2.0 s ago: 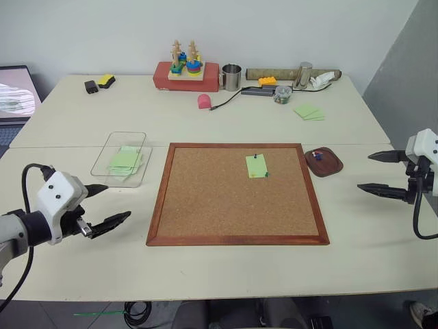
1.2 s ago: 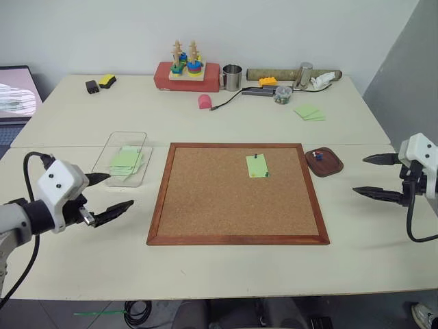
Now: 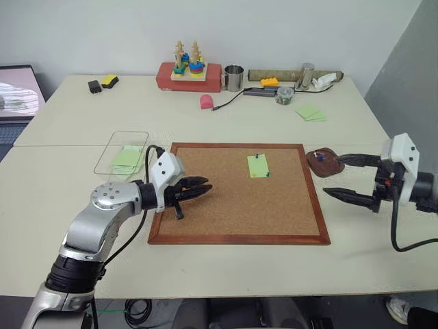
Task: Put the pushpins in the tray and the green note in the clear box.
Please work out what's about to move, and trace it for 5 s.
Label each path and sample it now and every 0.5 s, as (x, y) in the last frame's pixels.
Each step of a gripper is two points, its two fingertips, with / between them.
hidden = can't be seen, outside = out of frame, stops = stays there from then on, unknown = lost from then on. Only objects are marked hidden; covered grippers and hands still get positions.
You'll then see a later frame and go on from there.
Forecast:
dark blue pushpin: (257, 156) (259, 156) (257, 157) (256, 157) (255, 158) (255, 156) (257, 141) (303, 157) hidden hidden hidden
left gripper: (209, 180)/(212, 186) (223, 183)/(224, 185) (224, 184)/(225, 186) (223, 188)/(224, 190) (222, 191)/(224, 193) (222, 193)/(224, 195) (224, 193)/(225, 195) stops
right gripper: (335, 159)/(323, 189) (297, 144)/(281, 169) (270, 143)/(255, 162) (261, 148)/(252, 160) (254, 155)/(251, 158) (253, 154)/(252, 156) (256, 138)/(255, 141) (303, 155)/(301, 157) (335, 164)/(329, 169) (328, 159)/(316, 171) (284, 162)/(269, 177)

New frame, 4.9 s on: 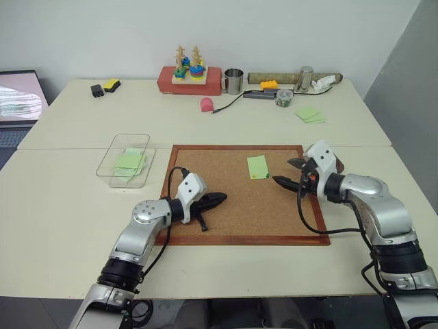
green pushpin: (268, 175) (268, 175) (267, 175) (267, 175) (263, 167) (308, 160) (320, 164) (320, 165) hidden (320, 165) (320, 165)
right gripper: (287, 161)/(272, 177) (275, 164)/(260, 178) (268, 171)/(264, 176) (266, 173)/(264, 175) (262, 165)/(261, 167) (307, 158)/(305, 160) (328, 162)/(323, 167) (333, 158)/(323, 168) (286, 164)/(274, 177) (260, 167)/(248, 180) (254, 172)/(249, 179)

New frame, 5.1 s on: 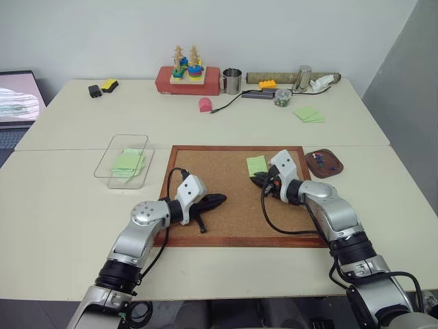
yellow pushpin: (253, 176) (252, 172) (250, 169) (250, 167) (246, 170) (244, 171) (243, 171) hidden hidden (328, 166) hidden
green paper note: (257, 167) (256, 162) (253, 155) (251, 149) (246, 151) (246, 151) (247, 157) (248, 165) (250, 171) (243, 167) (146, 131)
left gripper: (226, 196)/(227, 198) (224, 195)/(226, 198) (217, 190)/(221, 195) (237, 165)/(240, 166) (244, 154)/(247, 155) (245, 158)/(247, 159) (247, 163)/(248, 165) (247, 171)/(248, 172) (249, 177)/(250, 178) (241, 173)/(243, 174) (144, 137)/(147, 138)
right gripper: (254, 173)/(250, 178) (251, 170)/(250, 172) (249, 167)/(248, 171) (248, 164)/(247, 169) (244, 168)/(243, 171) (243, 168)/(241, 172) (259, 168)/(257, 172) (302, 165)/(301, 169) (331, 163)/(328, 169) (341, 151)/(335, 163) (262, 145)/(255, 164)

